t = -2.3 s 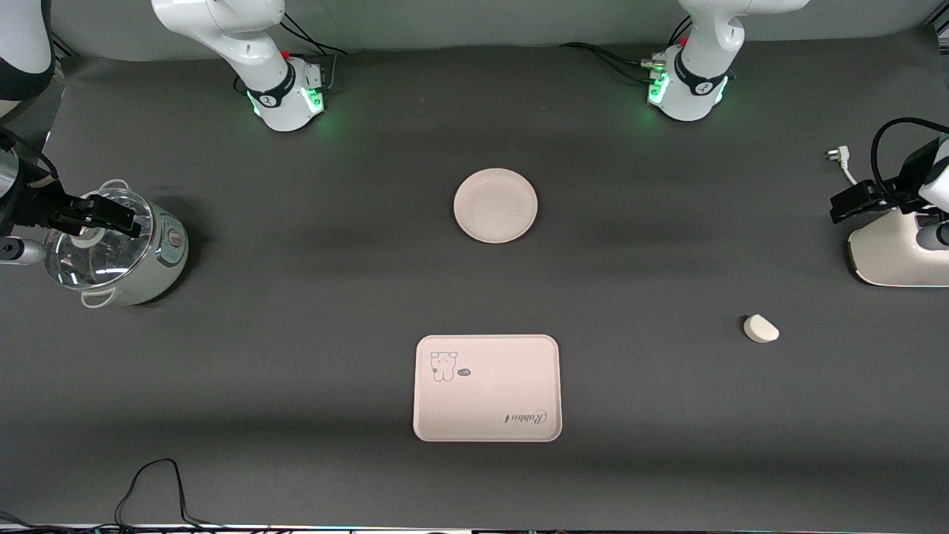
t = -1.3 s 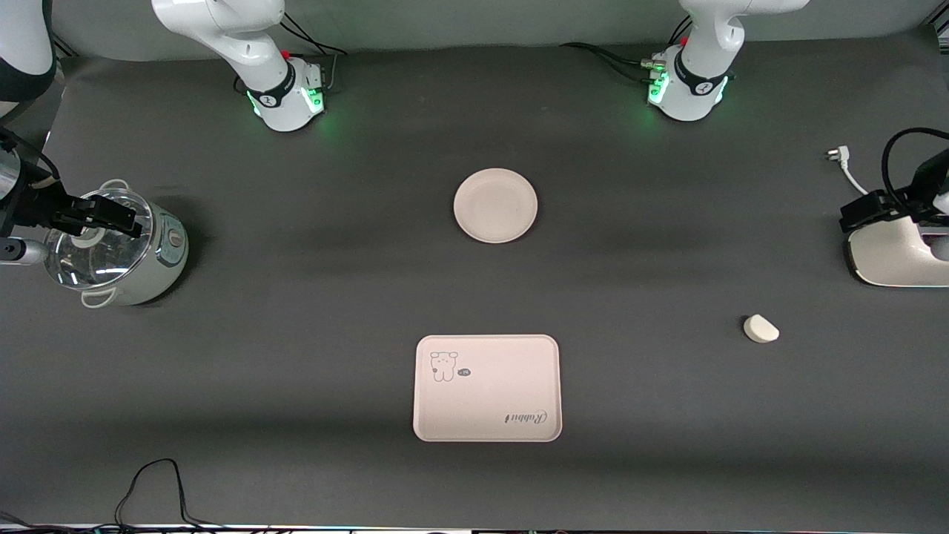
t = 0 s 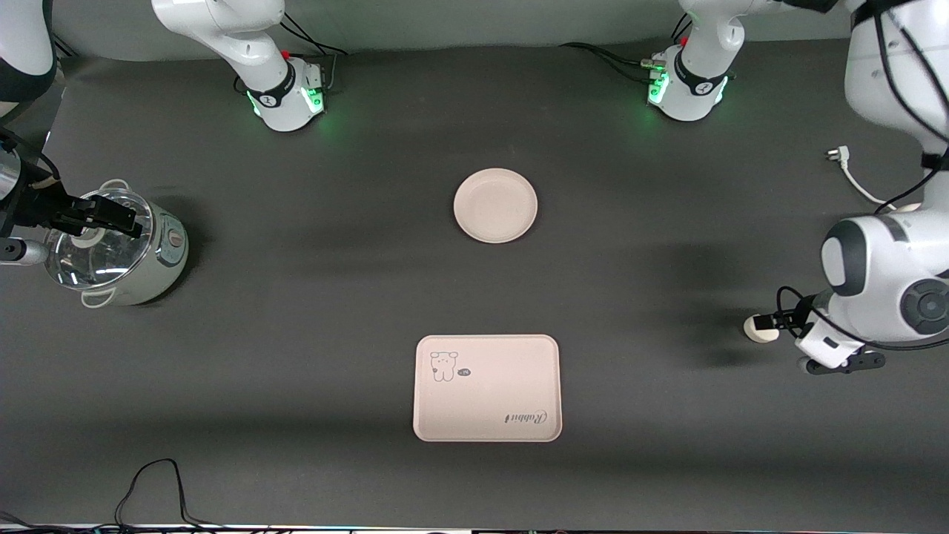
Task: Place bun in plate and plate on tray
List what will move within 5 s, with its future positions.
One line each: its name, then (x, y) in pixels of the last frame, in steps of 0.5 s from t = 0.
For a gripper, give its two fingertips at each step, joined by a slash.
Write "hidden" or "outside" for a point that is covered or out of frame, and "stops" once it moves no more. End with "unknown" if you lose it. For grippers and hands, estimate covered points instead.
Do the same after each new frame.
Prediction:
small white bun: (761, 328) (761, 328) (761, 328) (767, 311) (781, 270) (795, 229) (721, 200) hidden hidden hidden (488, 209)
robot's left gripper: (760, 321)/(804, 315) (749, 333)/(789, 326) (743, 333)/(779, 325) (754, 326)/(765, 323) (824, 260)/(841, 257) (859, 199)/(879, 196) (716, 203)/(736, 198) (549, 195)/(566, 189) (494, 214)/(508, 209) (479, 209)/(494, 204) (474, 219)/(509, 205)

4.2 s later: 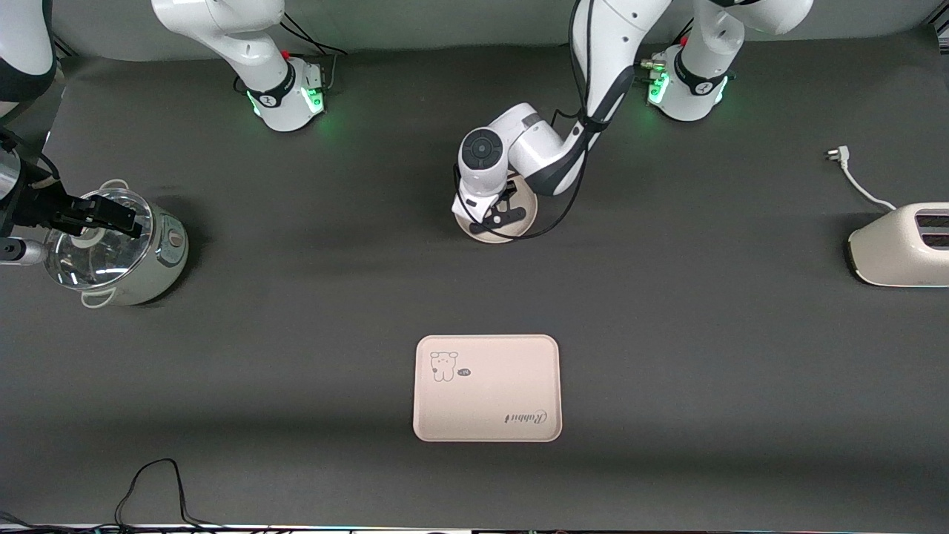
robot's left gripper: (480, 208)/(494, 204) (474, 213)/(499, 204) (504, 227)/(543, 211) (667, 260)/(713, 242) (790, 250)/(841, 237) (838, 220)/(896, 209) (836, 220)/(894, 209) (838, 211)/(897, 199) stops
robot's right gripper: (84, 231)/(137, 232) (84, 231)/(137, 232) (84, 231)/(137, 232) (107, 231)/(161, 229) (194, 216)/(247, 210) (344, 159)/(398, 154) (413, 131)/(462, 125) (412, 138)/(458, 132) (415, 168)/(456, 164) (434, 194)/(470, 190) (436, 211)/(470, 208)

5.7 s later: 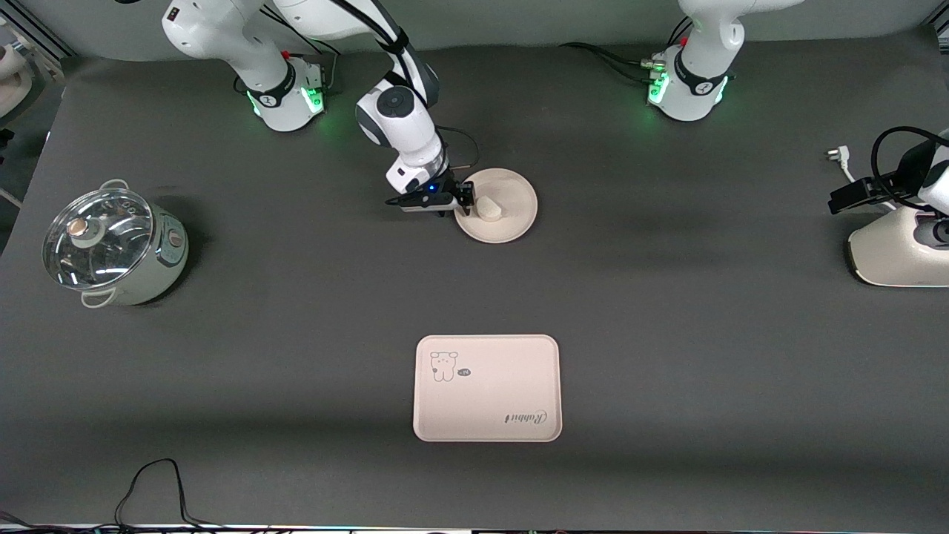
small white bun: (488, 209) (488, 212) (489, 214) (484, 218) (476, 254) (476, 324) (477, 376) stops
round cream plate: (495, 205) (496, 210) (498, 214) (492, 219) (485, 257) (486, 327) (487, 379) stops
robot's right gripper: (443, 214)/(467, 213) (457, 214)/(458, 214) (459, 215)/(460, 215) (445, 206)/(447, 206) (434, 255)/(436, 255) (435, 338)/(437, 338) (442, 363)/(444, 364) (447, 366)/(448, 367) (442, 365)/(453, 370) (426, 349)/(462, 362) (337, 298)/(381, 308)

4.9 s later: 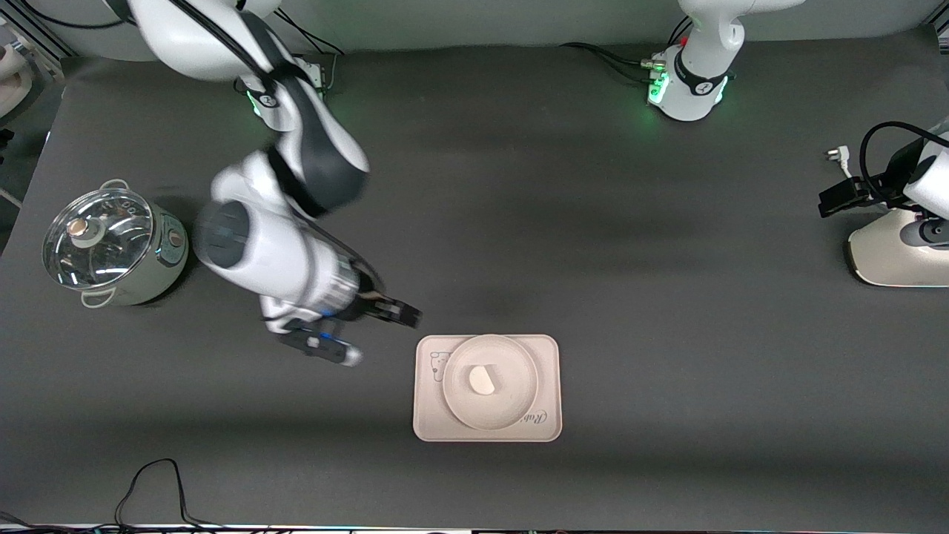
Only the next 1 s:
robot's left gripper: (824, 211)/(885, 203) (821, 217)/(882, 207) (761, 215)/(820, 206)
robot's right gripper: (374, 310)/(415, 323) (201, 254)/(250, 251) (94, 230)/(150, 222)

